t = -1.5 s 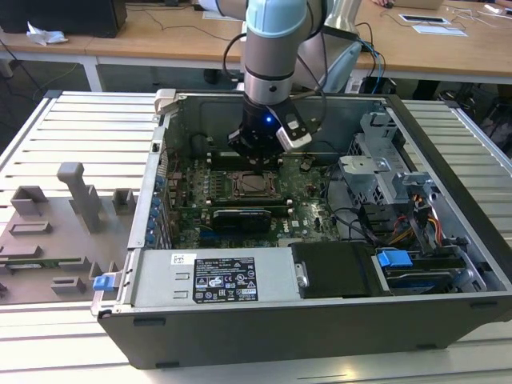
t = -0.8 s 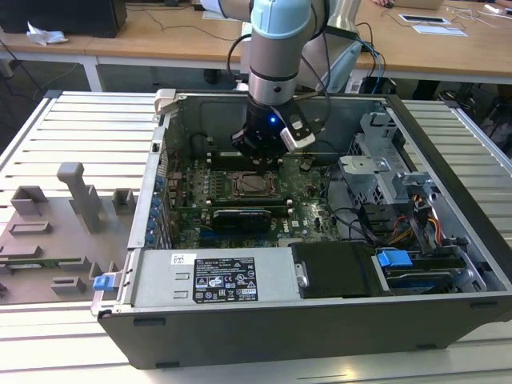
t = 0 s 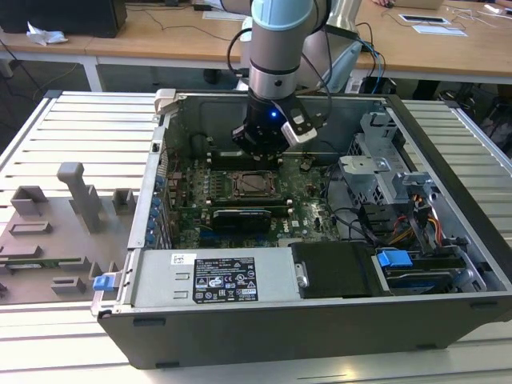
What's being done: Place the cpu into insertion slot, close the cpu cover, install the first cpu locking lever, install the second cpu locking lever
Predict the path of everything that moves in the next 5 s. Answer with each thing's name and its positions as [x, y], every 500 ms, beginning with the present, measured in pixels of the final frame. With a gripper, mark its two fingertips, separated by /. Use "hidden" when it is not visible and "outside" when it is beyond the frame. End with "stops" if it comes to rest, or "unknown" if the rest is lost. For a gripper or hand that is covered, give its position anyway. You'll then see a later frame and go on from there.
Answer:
gripper: [263, 168]/[262, 168] [263, 173]/[263, 173] [264, 180]/[263, 180] [264, 180]/[264, 180] [264, 175]/[264, 175] [266, 166]/[265, 166] [267, 158]/[266, 158] [267, 158]/[266, 158] [267, 157]/[266, 158] [267, 160]/[267, 160] [267, 163]/[267, 163]

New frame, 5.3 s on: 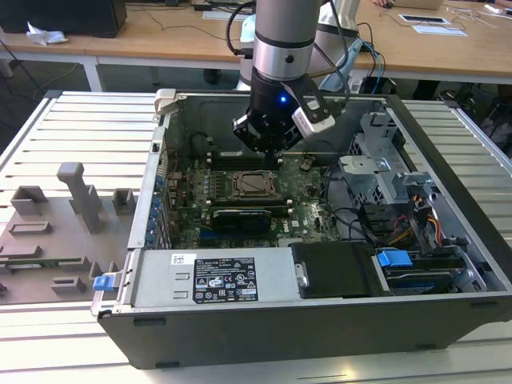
gripper: [268, 165]/[267, 165] [268, 169]/[268, 169] [269, 173]/[269, 173] [269, 176]/[269, 176] [270, 179]/[269, 179] [270, 182]/[270, 182] [270, 184]/[270, 184] [271, 186]/[270, 186] [271, 188]/[271, 188] [271, 190]/[270, 190] [270, 182]/[269, 182]

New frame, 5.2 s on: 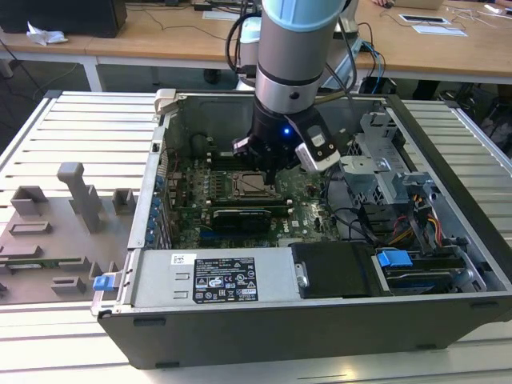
gripper: [269, 182]/[269, 182] [268, 186]/[268, 186] [268, 188]/[268, 188] [268, 192]/[267, 192] [267, 195]/[267, 195] [267, 198]/[266, 198] [266, 201]/[266, 201] [266, 200]/[266, 200] [266, 196]/[266, 196] [264, 193]/[264, 193] [256, 193]/[256, 193]

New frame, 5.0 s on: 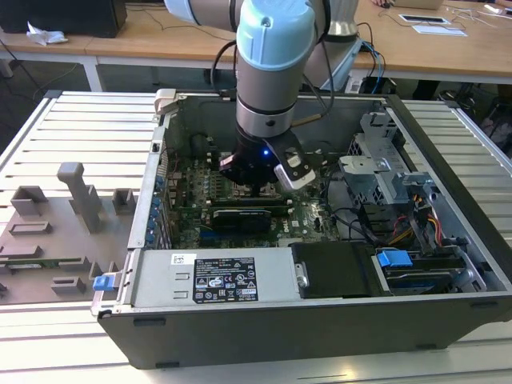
gripper: [256, 193]/[256, 193] [251, 194]/[250, 194] [246, 194]/[246, 194] [242, 194]/[242, 194] [238, 195]/[238, 195] [232, 195]/[232, 195] [227, 195]/[227, 195] [225, 196]/[224, 196] [224, 196]/[223, 196] [224, 192]/[223, 192] [224, 178]/[223, 178]

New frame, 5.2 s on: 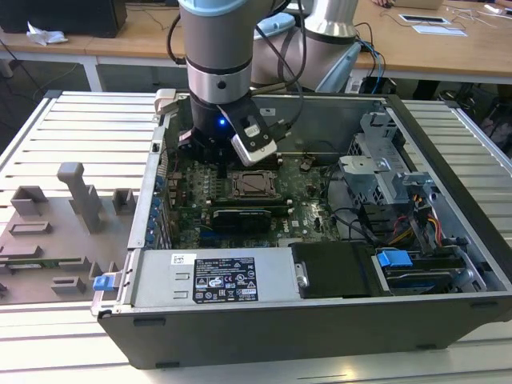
gripper: [223, 175]/[223, 175] [223, 175]/[223, 175] [234, 175]/[234, 175] [242, 175]/[242, 175] [253, 175]/[252, 175] [261, 175]/[261, 175] [266, 175]/[266, 175] [268, 175]/[268, 175] [269, 176]/[269, 176] [264, 183]/[263, 183] [253, 187]/[252, 187]

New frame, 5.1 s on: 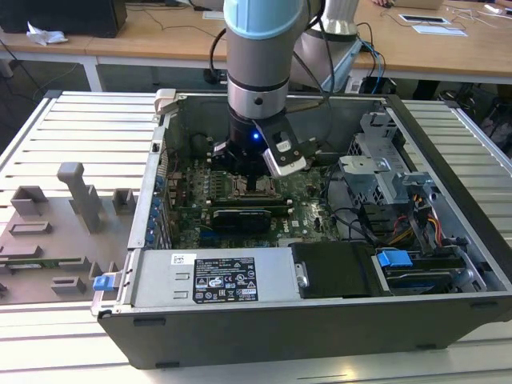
gripper: [252, 188]/[251, 188] [242, 194]/[241, 194] [234, 196]/[234, 196] [232, 197]/[232, 197] [231, 199]/[231, 199] [230, 196]/[230, 196] [230, 196]/[230, 196] [230, 197]/[230, 197] [231, 194]/[231, 194] [232, 184]/[231, 184] [236, 178]/[236, 178]

